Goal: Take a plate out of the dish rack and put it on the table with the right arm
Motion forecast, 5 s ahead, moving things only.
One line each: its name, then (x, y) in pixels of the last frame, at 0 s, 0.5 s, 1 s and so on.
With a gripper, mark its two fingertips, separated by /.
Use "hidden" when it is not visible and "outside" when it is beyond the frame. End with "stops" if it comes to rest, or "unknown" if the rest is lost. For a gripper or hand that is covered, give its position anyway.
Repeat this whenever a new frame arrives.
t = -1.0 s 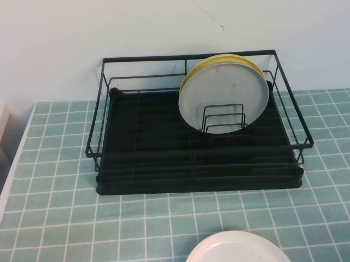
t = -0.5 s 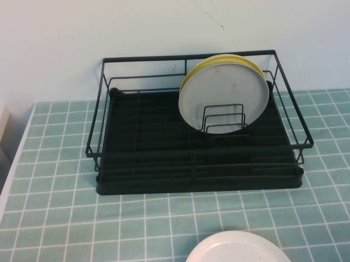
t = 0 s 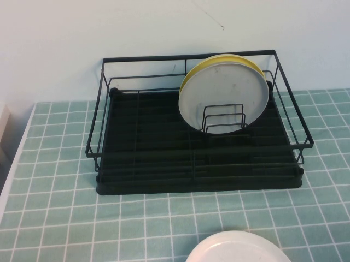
robot's right gripper: outside outside outside outside outside outside outside (281, 82)/(283, 63) (250, 73)/(253, 52) (241, 81)/(244, 62) (237, 77)/(239, 67)

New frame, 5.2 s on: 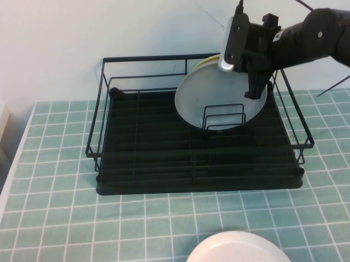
grey plate: (221, 95) (232, 49) (254, 131) (249, 202) (244, 259) (241, 261) stops
robot's right gripper: (236, 67)/(237, 63) (254, 9)/(256, 5) (304, 95)/(308, 93) (301, 237)/(304, 234) (283, 231)/(285, 228) (275, 244)/(282, 234) (301, 235)/(306, 214) (322, 159)/(322, 158) outside outside outside

